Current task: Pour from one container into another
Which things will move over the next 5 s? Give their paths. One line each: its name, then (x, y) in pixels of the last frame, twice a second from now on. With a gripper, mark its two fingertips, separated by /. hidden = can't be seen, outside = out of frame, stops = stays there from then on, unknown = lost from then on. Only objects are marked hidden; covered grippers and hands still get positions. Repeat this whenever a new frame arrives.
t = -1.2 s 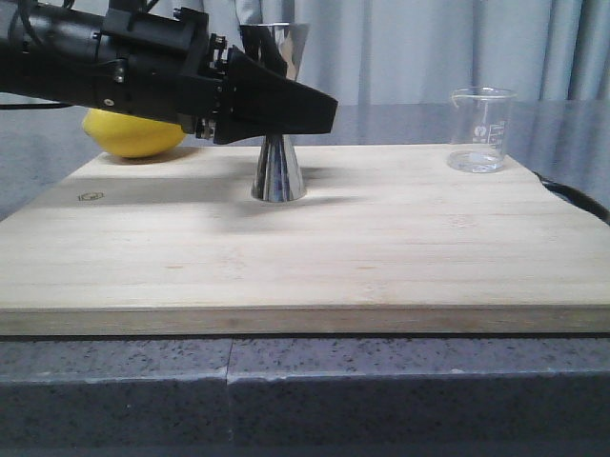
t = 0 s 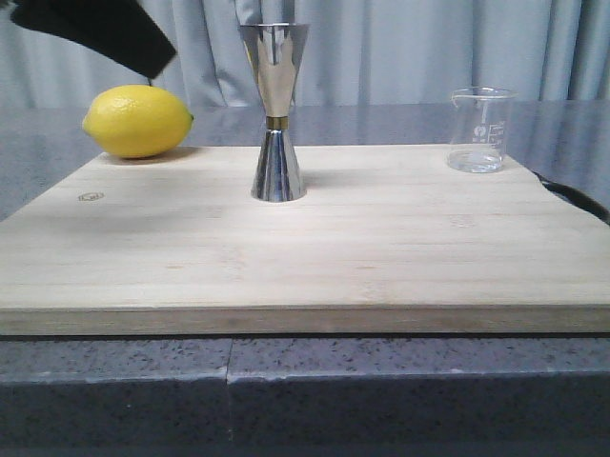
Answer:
robot's left gripper: (151, 38)/(171, 53) outside outside outside stops

